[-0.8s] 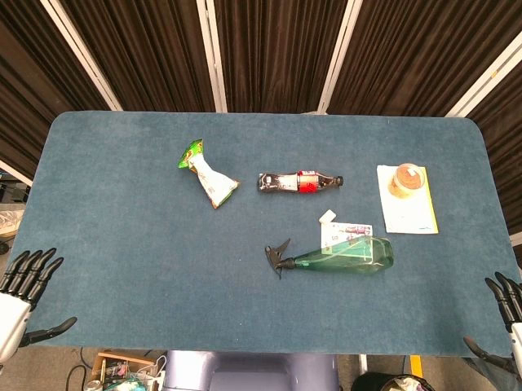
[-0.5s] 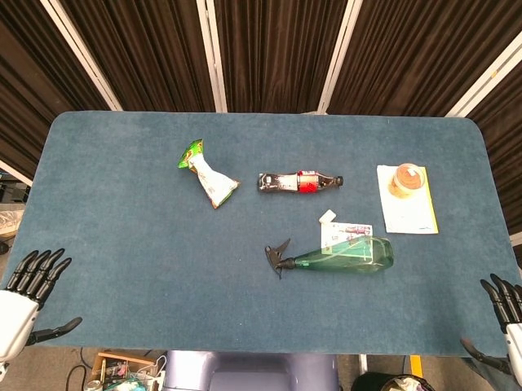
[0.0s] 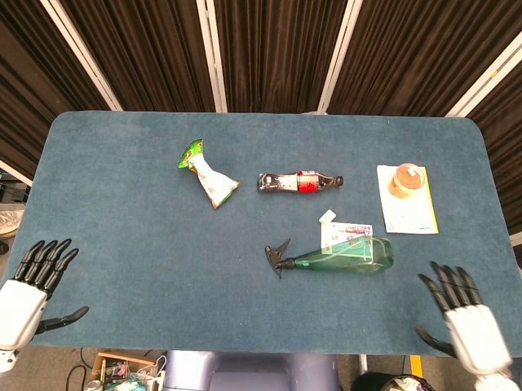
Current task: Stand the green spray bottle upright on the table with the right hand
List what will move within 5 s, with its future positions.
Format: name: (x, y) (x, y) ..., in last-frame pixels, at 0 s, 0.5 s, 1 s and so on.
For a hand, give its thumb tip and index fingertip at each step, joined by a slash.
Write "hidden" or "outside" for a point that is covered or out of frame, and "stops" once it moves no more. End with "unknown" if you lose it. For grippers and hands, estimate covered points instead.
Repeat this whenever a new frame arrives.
green spray bottle: (338, 257) (338, 257) (338, 257) (338, 257) (339, 253) (338, 251) (323, 242) (312, 235) (304, 250) (295, 262) (293, 262)
left robot hand: (88, 308)/(78, 249) (91, 296)/(82, 238) (86, 290)/(74, 232) (82, 283)/(69, 226) (86, 282)/(73, 224) (82, 279)/(68, 222) (82, 279)/(68, 222) (85, 280)/(71, 223) (86, 281)/(72, 224) (82, 280)/(66, 224) (79, 280)/(63, 224)
right robot hand: (417, 328)/(419, 275) (360, 301)/(349, 254) (336, 284)/(327, 250) (317, 268)/(309, 244) (324, 264)/(317, 241) (323, 264)/(316, 239) (310, 259)/(310, 227) (301, 254)/(303, 218) (308, 254)/(311, 235) (309, 259)/(313, 249) (302, 270)/(303, 238)

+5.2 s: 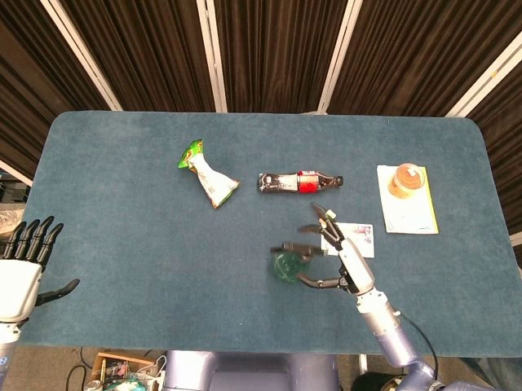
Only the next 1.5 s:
right robot hand: (298, 275)/(299, 230) (301, 279)/(310, 213) (367, 283)/(376, 217) (438, 300)/(454, 240)

